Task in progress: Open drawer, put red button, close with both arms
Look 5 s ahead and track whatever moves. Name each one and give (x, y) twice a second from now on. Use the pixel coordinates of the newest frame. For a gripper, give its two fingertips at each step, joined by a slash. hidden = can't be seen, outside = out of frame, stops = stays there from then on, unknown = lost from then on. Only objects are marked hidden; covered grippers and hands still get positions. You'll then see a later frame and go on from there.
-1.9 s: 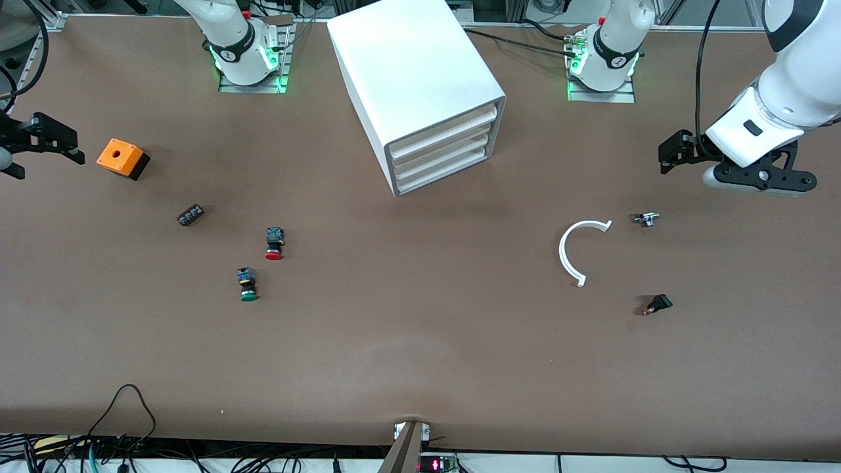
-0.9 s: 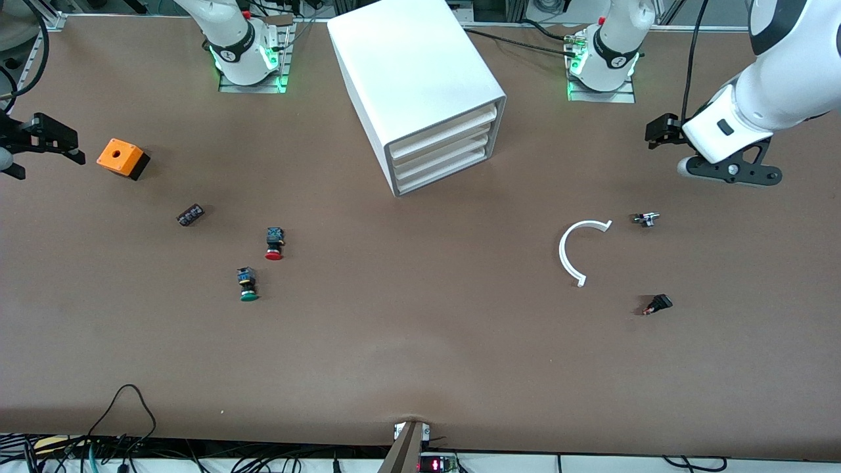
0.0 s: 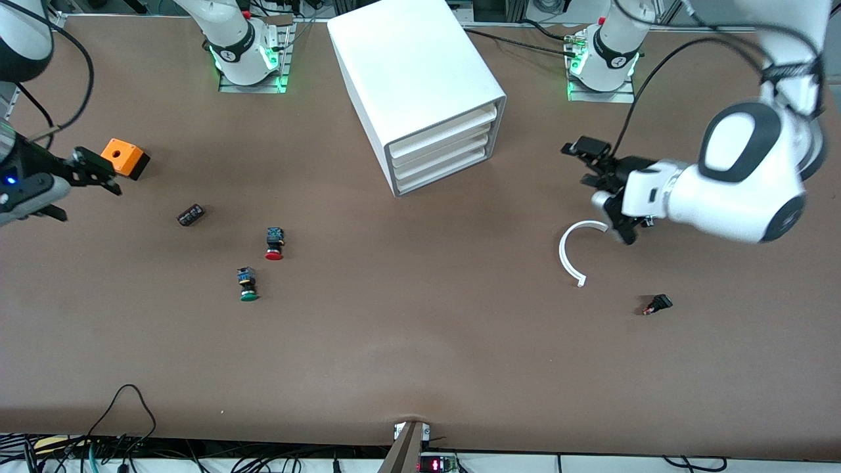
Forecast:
white drawer: (428, 105) (428, 105) (428, 105) (428, 105) (428, 105) (428, 105) (428, 105) (428, 105) (432, 116) (443, 139) (449, 152)
robot's left gripper: (564, 148)/(581, 177) (519, 160)/(528, 184) (510, 166)/(512, 189) (482, 165)/(478, 189) (466, 153)/(462, 171) (454, 143)/(451, 156) (449, 139)/(447, 146) (446, 139)/(446, 143) (453, 151)/(452, 155) (470, 176)/(469, 180) (474, 187)/(474, 191)
robot's right gripper: (68, 215)/(118, 192) (121, 227)/(164, 212) (166, 245)/(207, 228) (206, 248)/(244, 233) (221, 243)/(257, 236) (241, 237)/(275, 231) (244, 239)/(278, 235) (238, 240)/(271, 237) (251, 239)/(284, 235) stops

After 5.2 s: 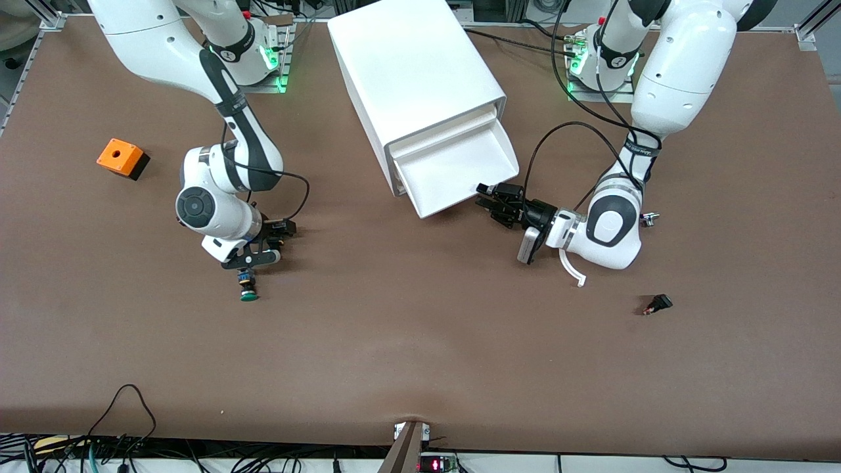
red push button: (275, 243) (274, 244) (272, 244) (265, 262) (291, 273) (363, 244) (418, 214) (448, 194) (459, 180) stops
robot's left gripper: (477, 188)/(475, 199) (496, 190)/(493, 212) (517, 176)/(522, 199) (545, 179)/(572, 197) (603, 203)/(648, 216) (673, 217)/(727, 225) (683, 203)/(737, 211) (684, 177)/(737, 184) (683, 175)/(736, 179) stops
robot's right gripper: (258, 237)/(287, 233) (266, 237)/(282, 234) (263, 240)/(277, 237) (257, 257)/(273, 252) (281, 275)/(296, 264) (350, 248)/(361, 233) (400, 223)/(405, 206) (435, 203)/(436, 188) (450, 185)/(448, 171) (446, 191)/(444, 171) (447, 199)/(446, 164)

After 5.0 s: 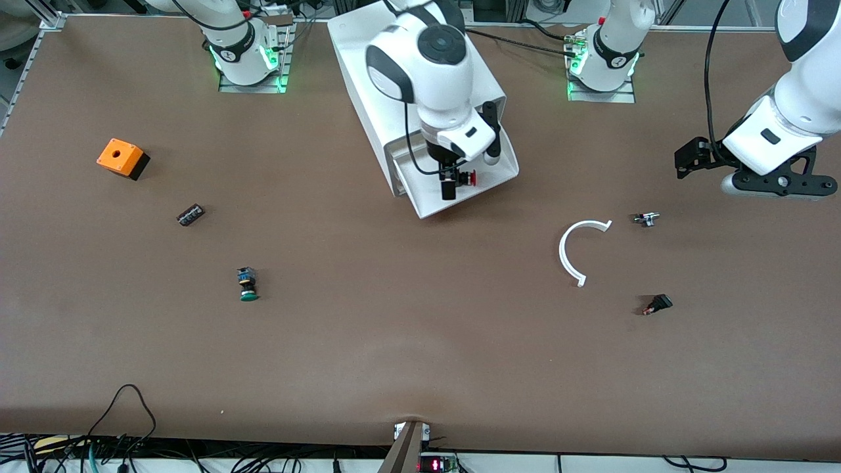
red push button: (459, 177) (459, 177) (459, 177) (459, 177) (459, 177) (459, 177) (449, 161) hidden hidden hidden (438, 139)
white drawer: (451, 154) (451, 154) (451, 154) (451, 154) (451, 154) (451, 154) (441, 134) (432, 114) (428, 105) stops
robot's left gripper: (680, 174)/(733, 178) (668, 171)/(721, 174) (586, 195)/(633, 191) (524, 228)/(562, 218) (469, 214)/(503, 201) (460, 214)/(493, 201) (443, 194)/(476, 181) (431, 171)/(463, 159) (429, 168)/(462, 156) (433, 172)/(466, 160) (485, 210)/(523, 203)
robot's right gripper: (447, 199)/(446, 164) (411, 205)/(427, 167) (348, 233)/(389, 206) (256, 263)/(303, 253) (176, 258)/(221, 260) (110, 250)/(153, 257) (59, 229)/(112, 225) (8, 216)/(69, 204) (13, 206)/(73, 194) (10, 204)/(70, 191) outside/(60, 175)

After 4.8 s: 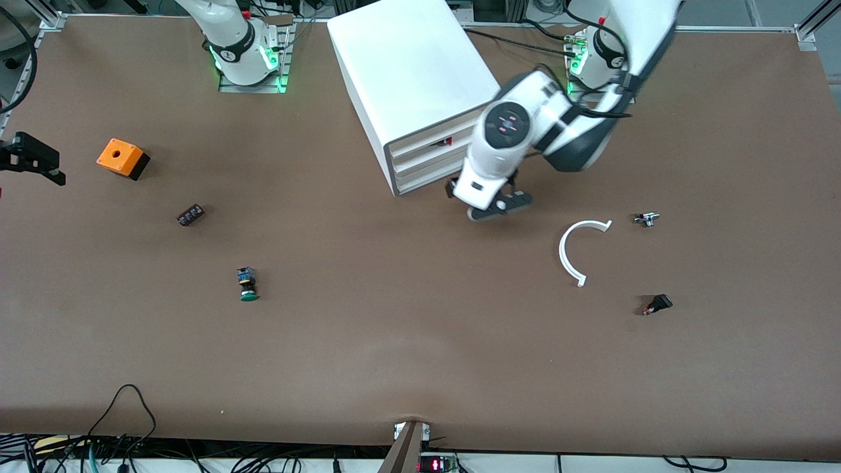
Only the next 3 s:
robot's left gripper: (459, 194)/(495, 184) (533, 232)/(573, 232) (606, 228)/(653, 238) (665, 191)/(718, 197) (678, 168)/(732, 173) stops
robot's right gripper: (1, 193)/(61, 181) (3, 184)/(64, 171) (3, 183)/(64, 170) (3, 181)/(63, 169) outside/(55, 143) (5, 158)/(64, 145) (6, 159)/(65, 147)

